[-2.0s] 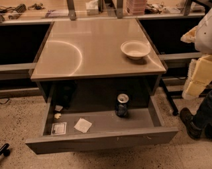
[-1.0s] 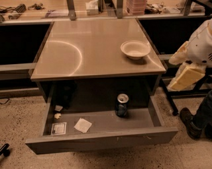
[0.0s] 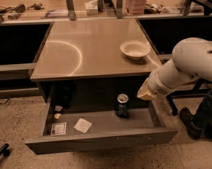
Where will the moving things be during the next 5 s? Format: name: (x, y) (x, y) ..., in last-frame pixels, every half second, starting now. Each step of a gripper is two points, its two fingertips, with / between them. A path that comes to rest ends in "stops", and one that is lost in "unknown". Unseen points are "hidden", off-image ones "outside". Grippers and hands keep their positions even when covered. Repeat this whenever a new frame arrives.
dark blue soda can: (122, 105) (122, 105) (122, 105) (122, 105) (122, 105) (122, 105) (122, 105) (121, 106) (120, 106) (119, 105) (115, 99)
robot gripper with yellow fingers: (138, 96)/(138, 93) (139, 98)/(140, 95) (142, 104)/(143, 101) (143, 106)/(143, 103) (140, 113)/(144, 97) (133, 114)/(138, 94) (125, 115)/(130, 94) (118, 115)/(123, 94) (115, 113)/(120, 95) (115, 110)/(119, 95) (111, 103)/(115, 88)

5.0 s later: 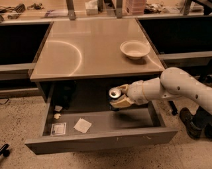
dark blue soda can: (115, 99) (110, 86) (106, 74) (104, 65) (99, 49) (96, 46) (93, 44) (93, 47) stops
robot gripper with yellow fingers: (111, 103)/(115, 88) (105, 90)/(109, 74) (100, 78)/(106, 60) (98, 68)/(104, 51) (94, 50)/(100, 36) (91, 47)/(97, 34) (88, 43)/(95, 32) (87, 47)/(94, 36) (87, 48)/(94, 37) (87, 48)/(94, 37) (87, 52)/(94, 36)

